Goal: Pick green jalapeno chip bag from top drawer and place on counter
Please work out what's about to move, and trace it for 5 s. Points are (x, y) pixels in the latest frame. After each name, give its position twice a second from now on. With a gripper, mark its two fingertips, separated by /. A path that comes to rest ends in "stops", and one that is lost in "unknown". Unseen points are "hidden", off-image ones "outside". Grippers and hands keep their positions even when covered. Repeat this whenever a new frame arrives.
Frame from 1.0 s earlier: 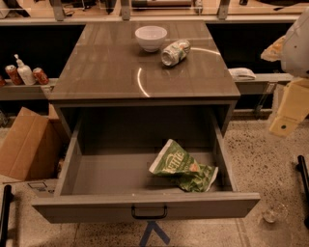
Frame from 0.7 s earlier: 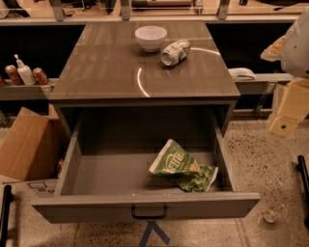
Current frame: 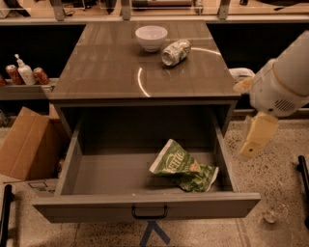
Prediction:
green jalapeno chip bag: (183, 168) (183, 168) (183, 168) (183, 168) (183, 168) (183, 168) (183, 168) (184, 166) (184, 159) (188, 150) (196, 140)
robot gripper: (241, 158)/(234, 88) (231, 162)/(226, 98) (221, 167)/(217, 109) (213, 171)/(211, 118) (206, 175)/(208, 126) (199, 176)/(202, 130) (195, 179)/(198, 134) (192, 173)/(194, 144) (191, 164)/(193, 151) (196, 154)/(198, 143) (206, 145)/(208, 132)

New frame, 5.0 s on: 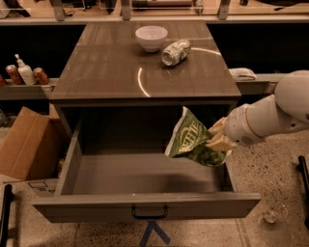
green jalapeno chip bag: (196, 140) (198, 132) (206, 107) (215, 77) (218, 55) (212, 54) (206, 52) (206, 57) (204, 61) (200, 72) (198, 77)
robot gripper: (206, 145)/(208, 132) (208, 137)/(211, 123) (216, 112)/(219, 97) (225, 84)/(229, 68) (228, 64)/(233, 48) (221, 61)/(226, 47) (213, 59)/(219, 46) (213, 64)/(218, 52) (212, 68)/(218, 56) (208, 80)/(219, 50) (209, 86)/(226, 43)

